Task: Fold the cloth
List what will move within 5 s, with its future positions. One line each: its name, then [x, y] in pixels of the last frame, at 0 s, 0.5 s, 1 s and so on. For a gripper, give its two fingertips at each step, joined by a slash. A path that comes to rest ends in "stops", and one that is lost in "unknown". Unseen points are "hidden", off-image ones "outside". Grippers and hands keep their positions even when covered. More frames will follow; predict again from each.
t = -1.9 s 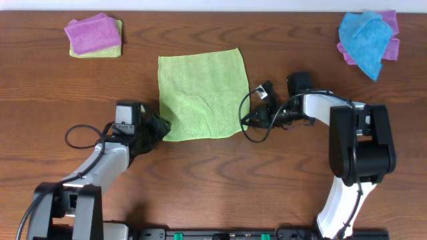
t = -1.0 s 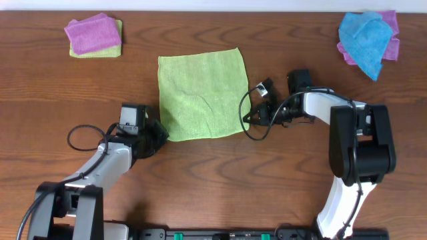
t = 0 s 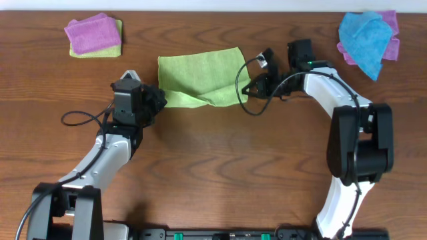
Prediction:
green cloth: [202, 79] [203, 73] [204, 70] [204, 68] [204, 68] [204, 68] [204, 68] [205, 68] stops
robot's left gripper: [161, 90]/[161, 90] [164, 77]/[165, 77] [160, 68]/[160, 68] [159, 59]/[160, 59] [160, 68]/[161, 68] [161, 73]/[161, 73] [151, 80]/[171, 65] [153, 69]/[167, 60] [179, 72]/[180, 72] [171, 66]/[171, 66] [171, 73]/[172, 73]
robot's right gripper: [243, 90]/[243, 90] [242, 72]/[242, 72] [238, 60]/[238, 60] [235, 50]/[235, 50] [236, 58]/[236, 58] [237, 62]/[238, 62] [235, 58]/[249, 64] [240, 50]/[255, 56] [255, 59]/[255, 59] [244, 56]/[244, 56] [244, 65]/[244, 65]

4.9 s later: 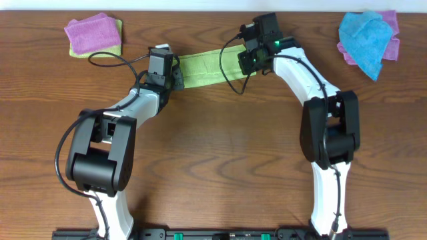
green cloth: [207, 68] [208, 69] [208, 73] [209, 84] [209, 88] stops
robot's left gripper: [171, 72]/[172, 72] [172, 81]/[172, 81] [173, 87]/[173, 87] [172, 98]/[172, 98] [171, 103]/[171, 103] [169, 83]/[169, 83] [173, 95]/[174, 95] stops
robot's right gripper: [244, 63]/[244, 63] [244, 74]/[244, 74] [246, 83]/[246, 83] [248, 93]/[248, 93] [248, 95]/[248, 95] [252, 77]/[255, 76] [265, 69]/[282, 66] [263, 67]/[282, 64] [254, 86]/[269, 86] [247, 80]/[260, 81] [233, 82]/[243, 82]

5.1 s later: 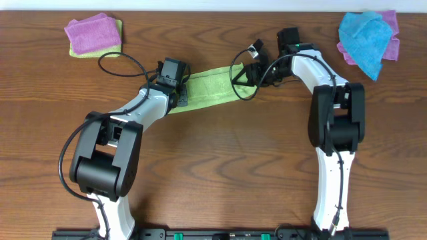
green cloth: [208, 88] [207, 88] [200, 85] [195, 89] [192, 89] [184, 91] [181, 93] [181, 93] stops
robot's left gripper: [172, 96]/[172, 95] [172, 96]/[172, 95] [172, 96]/[172, 95] [173, 94]/[174, 93] [159, 75]/[160, 75] [119, 76]/[119, 76] [105, 90]/[106, 90] [105, 90]/[106, 90] [100, 90]/[100, 90] stops
robot's right gripper: [235, 82]/[242, 82] [241, 81]/[241, 81] [220, 71]/[220, 71] [210, 77]/[210, 77] [208, 72]/[208, 72] [185, 80]/[185, 80] [175, 86]/[175, 86] [169, 95]/[179, 88] [159, 104]/[179, 92] [155, 101]/[176, 88] [169, 93]/[177, 87]

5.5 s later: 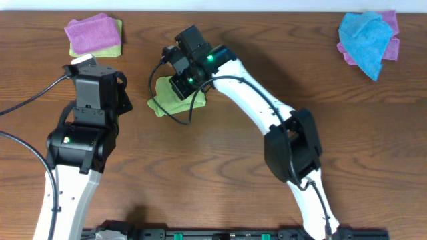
green cloth: [177, 95] [177, 94] [177, 94] [177, 94] [177, 94] [177, 94] [177, 94] [177, 94] [177, 94] [178, 93] [197, 87]
robot's left gripper: [102, 90]/[103, 90] [100, 93]/[101, 93] [100, 93]/[101, 93] [100, 93]/[101, 93] [100, 93]/[101, 92] [97, 98]/[97, 97] [124, 105]/[138, 97] [138, 101]/[152, 90] [143, 101]/[153, 88] [153, 105]/[161, 91] [186, 97]/[186, 96]
robot's right gripper: [173, 91]/[173, 91] [174, 110]/[174, 110] [173, 108]/[173, 108] [173, 109]/[173, 109] [168, 108]/[168, 108] [186, 78]/[190, 76] [222, 62]/[247, 46] [243, 57]/[271, 42] [246, 54]/[275, 40] stops

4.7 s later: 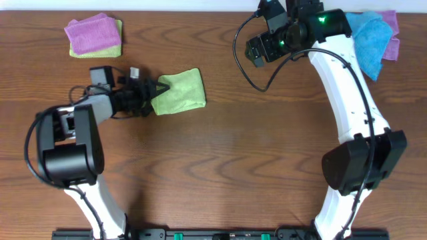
green cloth: [179, 92] [195, 80] [174, 60] [129, 37] [96, 17] [92, 15] [96, 16] [100, 14] [101, 13] [94, 17] [93, 20]
robot's left gripper: [163, 101]/[171, 87] [185, 94]/[186, 93] [175, 67]/[175, 67] [120, 36]/[120, 36] [95, 14]/[96, 14] [93, 19]/[93, 19] [92, 5]/[92, 5] [93, 2]/[93, 2] [100, 11]/[101, 10] [81, 20]/[81, 20] [87, 10]/[88, 10]
robot's right gripper: [246, 54]/[275, 40] [247, 54]/[274, 40] [247, 54]/[274, 40] [247, 52]/[274, 38] [249, 58]/[274, 45] [249, 59]/[275, 47] [250, 59]/[275, 47] [251, 58]/[278, 45] stops

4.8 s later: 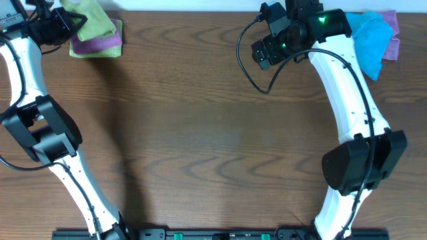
green cloth: [89, 19] [98, 22] [107, 25] [104, 25] [101, 24] [95, 25] [95, 31] [95, 31] [95, 31] hidden hidden
robot's left gripper: [85, 16]/[86, 16] [96, 17]/[96, 16] [101, 25]/[102, 25] [94, 25]/[94, 25] [89, 26]/[90, 26] [73, 23]/[81, 21] [51, 37]/[78, 27] [39, 40]/[66, 26] [59, 38]/[95, 28] [116, 48]/[155, 51] [80, 86]/[129, 87]
robot's right gripper: [254, 57]/[281, 43] [254, 57]/[281, 43] [254, 58]/[281, 44] [255, 58]/[281, 45] [254, 58]/[281, 45] [254, 58]/[281, 45] [254, 59]/[281, 45] [254, 59]/[281, 45] [278, 51]/[307, 40] [313, 41]/[350, 32] [333, 71]/[381, 59]

